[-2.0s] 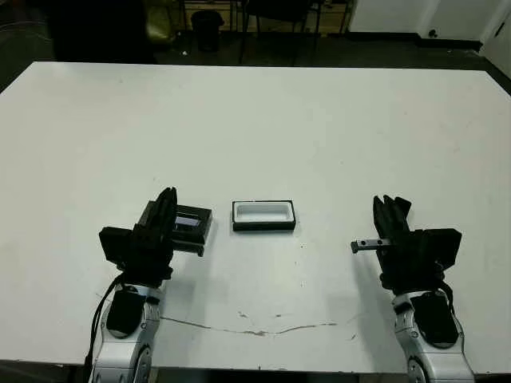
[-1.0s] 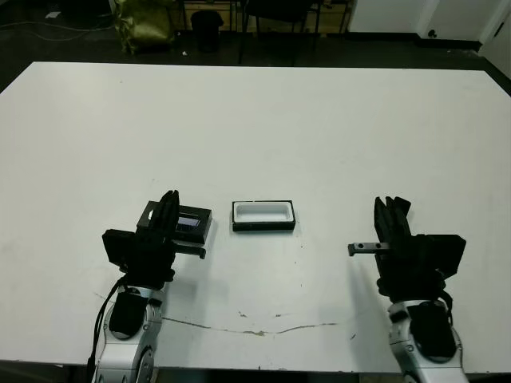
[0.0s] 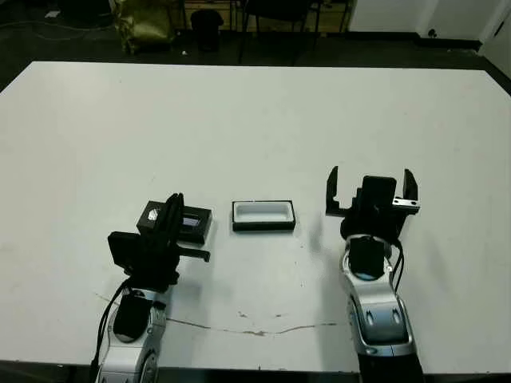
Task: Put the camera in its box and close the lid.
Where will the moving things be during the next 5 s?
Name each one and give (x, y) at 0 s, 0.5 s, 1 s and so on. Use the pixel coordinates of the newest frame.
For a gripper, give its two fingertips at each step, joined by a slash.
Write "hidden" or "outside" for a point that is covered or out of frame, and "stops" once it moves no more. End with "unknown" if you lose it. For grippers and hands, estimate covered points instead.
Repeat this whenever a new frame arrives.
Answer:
small black stick camera: (395, 219) hidden hidden (395, 219) (395, 219) (395, 220) (393, 221) (393, 221) (389, 223) (373, 231) (358, 223)
right gripper: (337, 166)/(406, 168) (366, 164)/(437, 177) (373, 176)/(441, 195) (358, 192)/(422, 212) (358, 205)/(421, 227) (363, 206)/(424, 231) (366, 205)/(422, 231) (374, 207)/(414, 227) (381, 216)/(402, 225) (364, 225)/(389, 231) (347, 222)/(375, 223)

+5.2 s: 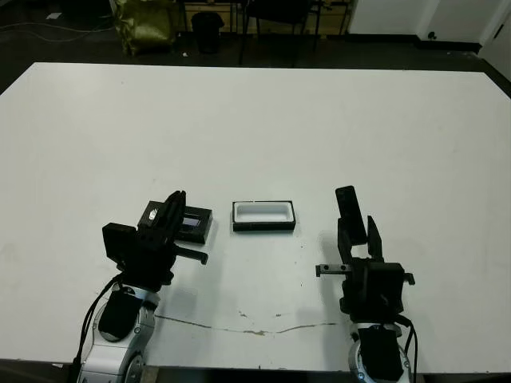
small black stick camera: (351, 215) (340, 192) (329, 169) (315, 166) (299, 176) (283, 186) (275, 195) (270, 202) (266, 207) (263, 211) (261, 212)
right gripper: (340, 218)/(370, 215) (333, 195)/(357, 188) (326, 172)/(344, 160) (315, 169)/(327, 153) (302, 178)/(307, 162) (289, 188)/(287, 170) (279, 196)/(276, 179) (273, 202)/(271, 186) (268, 209)/(268, 192) (264, 214)/(265, 197) (260, 216)/(262, 199)

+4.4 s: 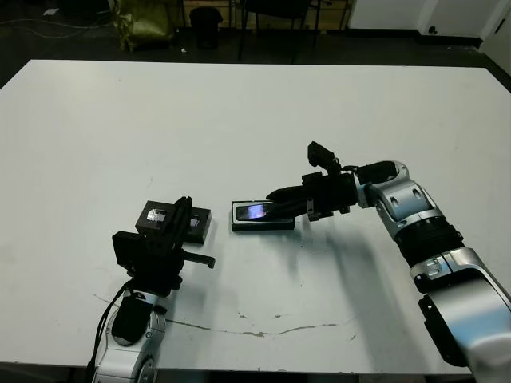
left gripper: (190, 197)/(184, 197) (191, 198)/(184, 198) (191, 199)/(185, 199) (191, 199)/(185, 198) (191, 198)/(185, 198) (182, 192)/(176, 192) (151, 152)/(144, 151) (142, 155)/(142, 141) (153, 200)/(164, 165) (159, 229)/(178, 181) (158, 235)/(181, 187)
right gripper: (264, 214)/(266, 197) (261, 215)/(262, 199) (258, 217)/(259, 200) (268, 216)/(270, 187) (283, 214)/(284, 170) (304, 189)/(327, 156) (327, 196)/(348, 187) (336, 212)/(345, 209) (336, 214)/(345, 211) (334, 216)/(343, 214) (332, 220)/(340, 217)

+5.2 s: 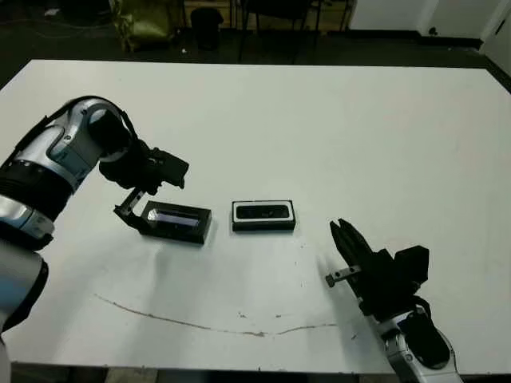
black box lid: (174, 222) (174, 222) (174, 222) (174, 222) (173, 228) (176, 228) (180, 203) (207, 188) (233, 185) (245, 195) (242, 195)
left gripper: (157, 238)/(182, 190) (153, 244)/(179, 197) (148, 249)/(176, 204) (146, 252)/(173, 207) (151, 247)/(167, 211) (154, 246)/(166, 212) (153, 227)/(162, 195) (179, 211)/(188, 179) (205, 208)/(214, 175) (217, 219)/(224, 186) (216, 219)/(222, 186)
right gripper: (331, 221)/(339, 219) (331, 224)/(339, 222) (331, 228)/(339, 225) (331, 229)/(339, 226) (331, 230)/(339, 227) (332, 229)/(340, 227) (332, 228)/(340, 226) (331, 229)/(339, 227) stops

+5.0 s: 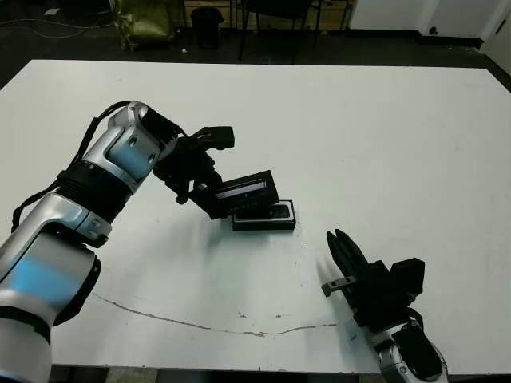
black box lid: (242, 195) (248, 199) (252, 202) (255, 205) (257, 207) (262, 209) (266, 210) (269, 210) (271, 215) (268, 215) (266, 215)
left gripper: (216, 219)/(222, 186) (221, 223)/(227, 190) (225, 227)/(231, 193) (228, 230)/(235, 196) (230, 231)/(236, 197) (237, 231)/(242, 198) (242, 231)/(247, 199) (244, 231)/(250, 199) (256, 228)/(258, 196) (278, 243)/(279, 196) (291, 243)/(292, 193)

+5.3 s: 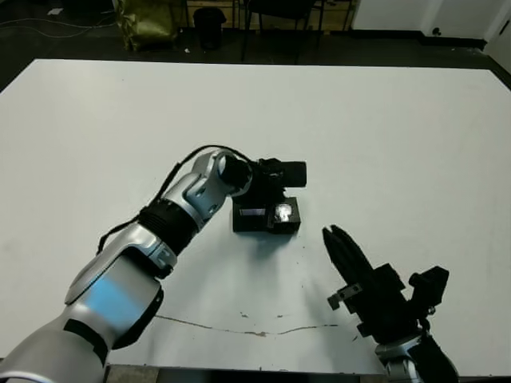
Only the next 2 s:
left gripper: (292, 230)/(292, 190) (340, 227)/(329, 173) (269, 212)/(260, 176) (197, 197)/(191, 178) (126, 181)/(121, 181)
right gripper: (324, 228)/(332, 225) (302, 238)/(309, 234) (319, 228)/(327, 225) (336, 219)/(344, 217) (353, 209)/(362, 208)

